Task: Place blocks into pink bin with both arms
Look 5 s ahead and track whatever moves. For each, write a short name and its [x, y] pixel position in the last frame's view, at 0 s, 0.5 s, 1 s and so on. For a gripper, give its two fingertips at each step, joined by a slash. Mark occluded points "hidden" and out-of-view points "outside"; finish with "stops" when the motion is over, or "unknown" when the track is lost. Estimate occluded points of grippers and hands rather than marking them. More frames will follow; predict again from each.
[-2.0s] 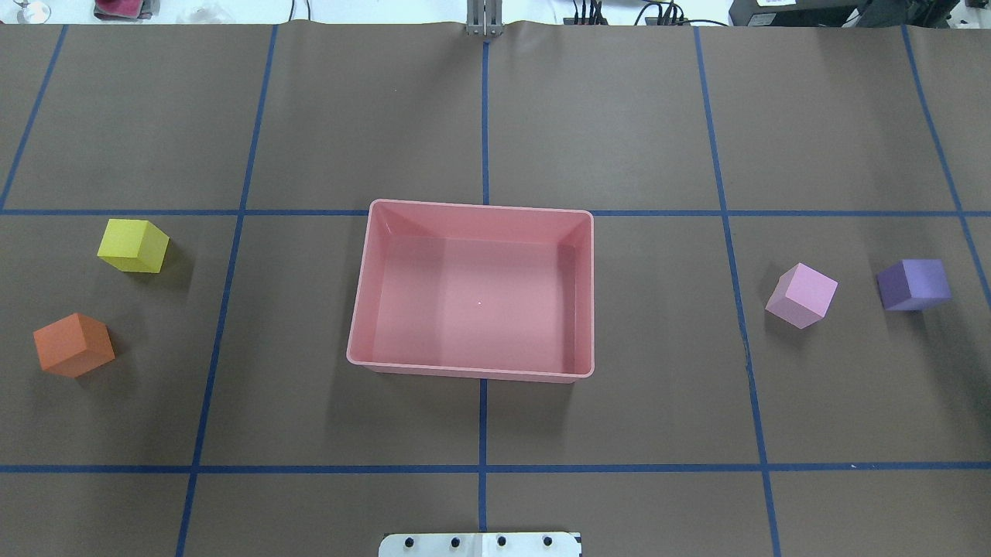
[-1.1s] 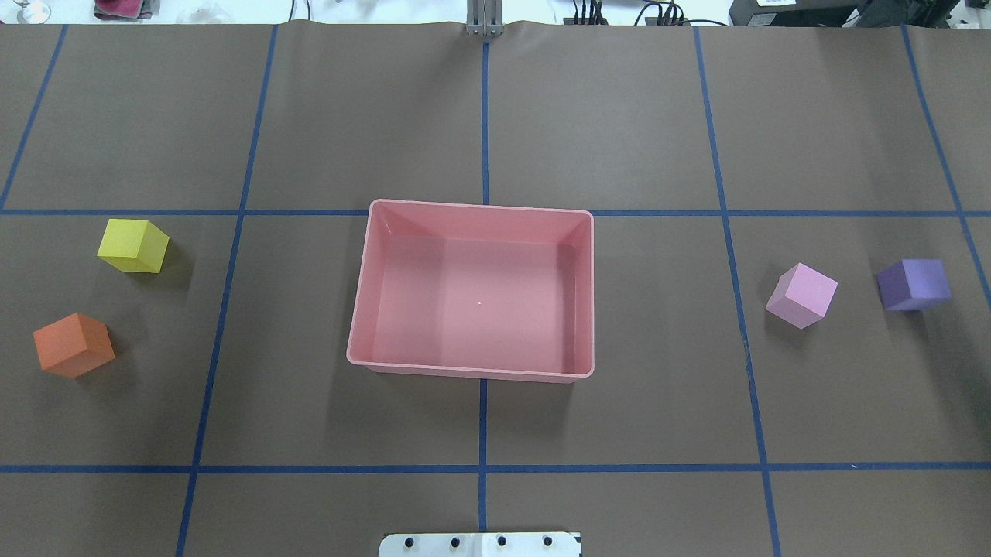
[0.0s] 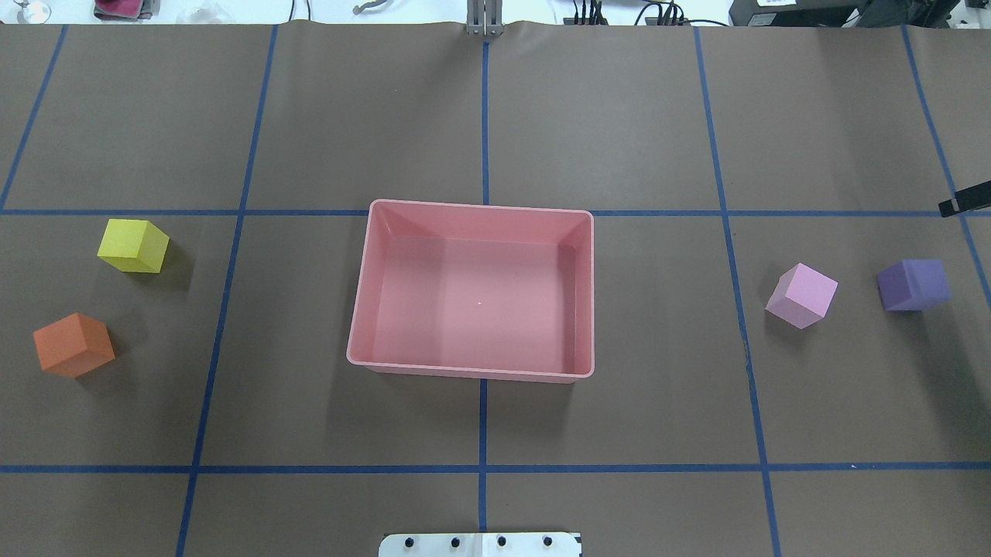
purple block: [914, 285] [914, 285] [914, 285] [909, 282] [885, 266] [789, 223] [675, 222] [577, 269] [552, 314] [536, 338] [530, 344]
orange block: [74, 345] [74, 345] [74, 345] [74, 345] [74, 345] [74, 345] [74, 345] [74, 345] [74, 345] [78, 343] [112, 331]
robot's left gripper: outside outside outside outside outside outside/[44, 271] outside/[62, 322] [17, 353]/[83, 339] [31, 356]/[96, 344] [44, 353]/[103, 343] [75, 342]/[119, 335]
robot's right gripper: [941, 211]/[989, 204] [908, 238]/[959, 237] [896, 272]/[947, 269] [893, 282]/[942, 280] [877, 268]/[910, 269] [776, 206]/[810, 216] [657, 204]/[693, 221] [563, 250]/[600, 268] [530, 307]/[568, 321] [518, 322]/[568, 339] [535, 290]/[598, 313]

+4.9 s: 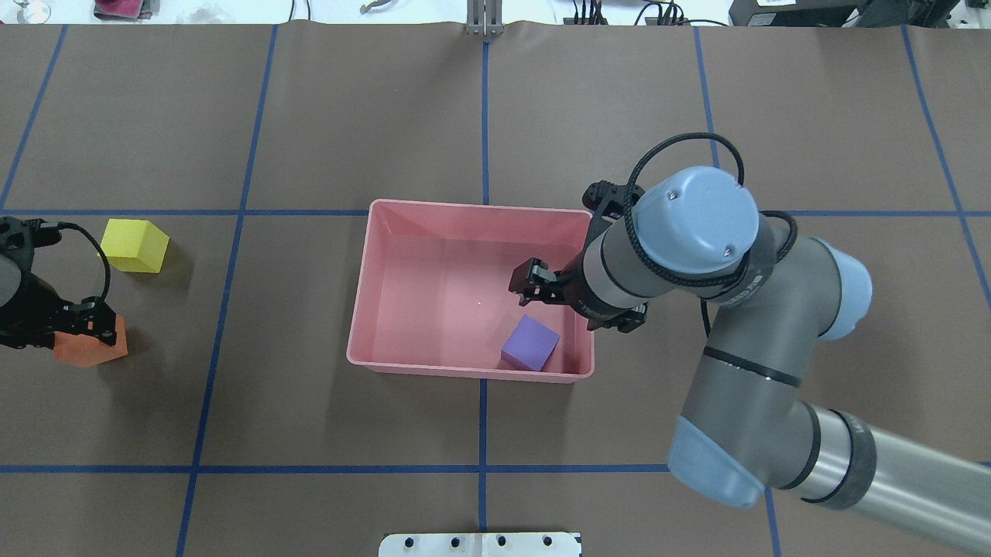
orange block: [90, 337] [210, 300] [335, 278] [427, 284] [450, 292] [456, 300] [454, 313] [443, 333] stops
pink block: hidden hidden [802, 296] [802, 296] [802, 296] [802, 297] [803, 299] [798, 296] [751, 271] [680, 237] [595, 247]
robot's left gripper: [67, 346]/[112, 339] [162, 292]/[210, 283] [322, 283]/[370, 270] [405, 291]/[451, 282] [430, 296]/[473, 289] [434, 305]/[477, 299] [434, 305]/[480, 298] [425, 293]/[486, 283] [341, 240]/[411, 231] [145, 208]/[216, 218] [58, 201]/[121, 218]
robot's right gripper: [525, 302]/[587, 323] [611, 247]/[674, 267] [714, 245]/[778, 253] [780, 262]/[846, 272] [792, 267]/[855, 287] [775, 280]/[833, 303] [786, 296]/[844, 319] [784, 302]/[836, 323] [750, 287]/[787, 303] [655, 229]/[694, 248] [569, 241]/[607, 261]

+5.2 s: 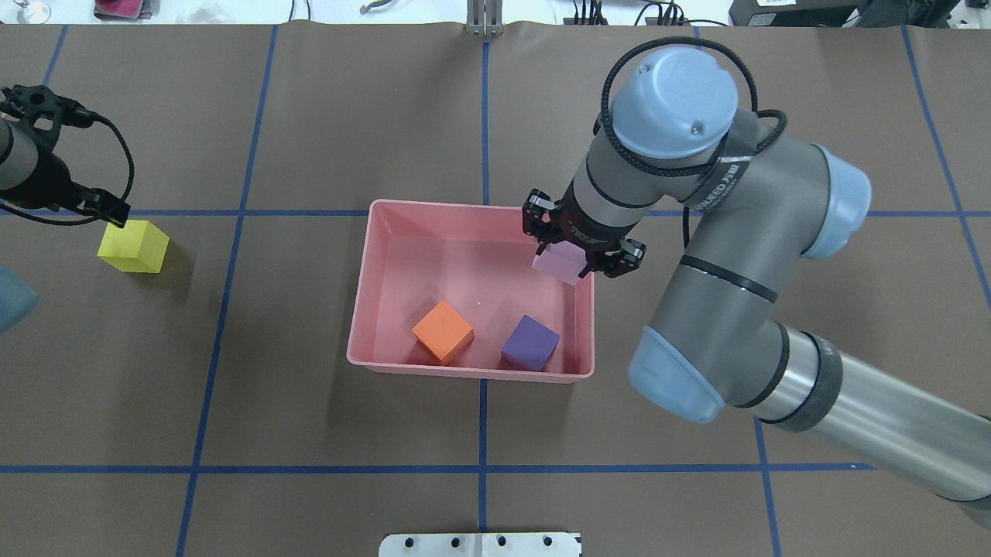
pink block: [564, 257] [537, 280] [523, 301] [522, 314] [512, 314] [491, 314] stops
yellow block: [133, 246] [133, 246] [133, 246] [134, 246] [140, 249] [163, 244] [239, 203] [378, 240] [453, 259] [461, 257] [460, 254]
robot's left gripper: [60, 203]/[121, 219] [79, 202]/[140, 212] [92, 208]/[151, 214] [102, 221]/[160, 226] [122, 232]/[160, 236] [144, 237]/[179, 239] [221, 195]/[258, 191] [366, 219]/[405, 211] [436, 249]/[472, 242] [442, 246]/[476, 240] [424, 233]/[483, 222]
robot's right gripper: [544, 253]/[581, 272] [511, 280]/[547, 297] [504, 302]/[540, 318] [503, 318]/[540, 333] [501, 294]/[561, 319] [587, 218]/[649, 252] [702, 203]/[767, 227] [745, 220]/[811, 237] [758, 225]/[824, 240] [759, 226]/[826, 241] [766, 223]/[833, 238]

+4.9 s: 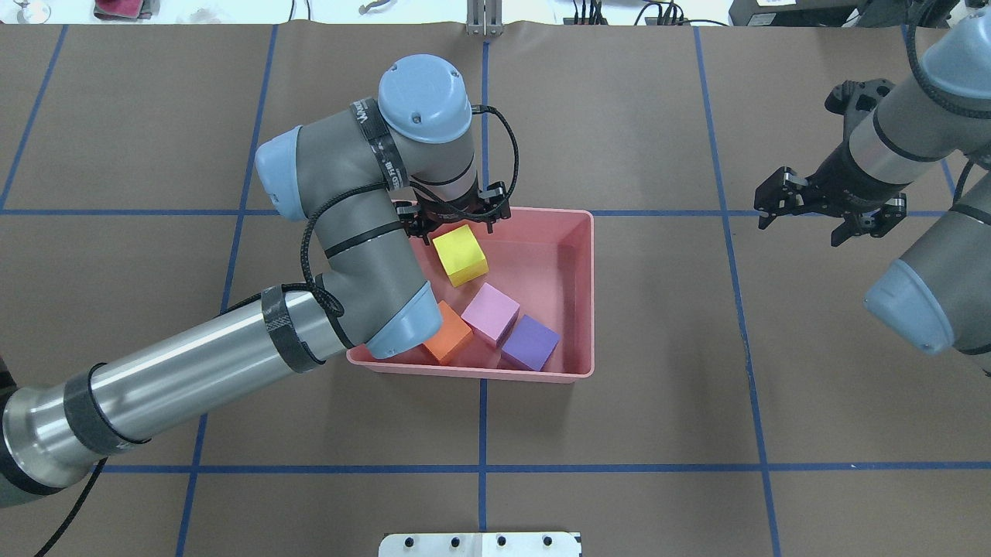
robot's left gripper: [429, 237]/[484, 227] [336, 241]/[401, 233] [95, 222]/[163, 229] outside outside outside outside outside outside outside outside
robot's right gripper: [763, 225]/[830, 240] [810, 205]/[879, 217] [929, 188]/outside outside outside outside outside outside stops

